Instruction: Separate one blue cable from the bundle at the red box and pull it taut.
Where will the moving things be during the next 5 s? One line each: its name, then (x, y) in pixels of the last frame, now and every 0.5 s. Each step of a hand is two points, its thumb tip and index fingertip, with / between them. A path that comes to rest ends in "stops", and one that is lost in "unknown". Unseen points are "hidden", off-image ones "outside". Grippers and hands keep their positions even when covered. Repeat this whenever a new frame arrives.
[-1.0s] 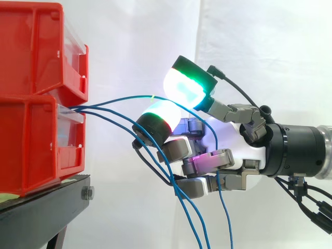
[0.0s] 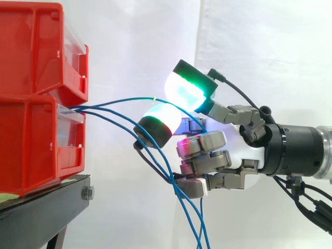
blue cable with yellow mark: (198, 123) (199, 126) (214, 129) (217, 141) (217, 140) (217, 139) (216, 139) (217, 139) stops
five-fingered robot hand: (175, 102)/(171, 107) (179, 109)/(174, 111) (220, 129)/(215, 130) (238, 146)/(232, 147) (238, 145)/(232, 146) (237, 144)/(231, 145) (237, 144)/(231, 144) (237, 145)/(231, 145) stops

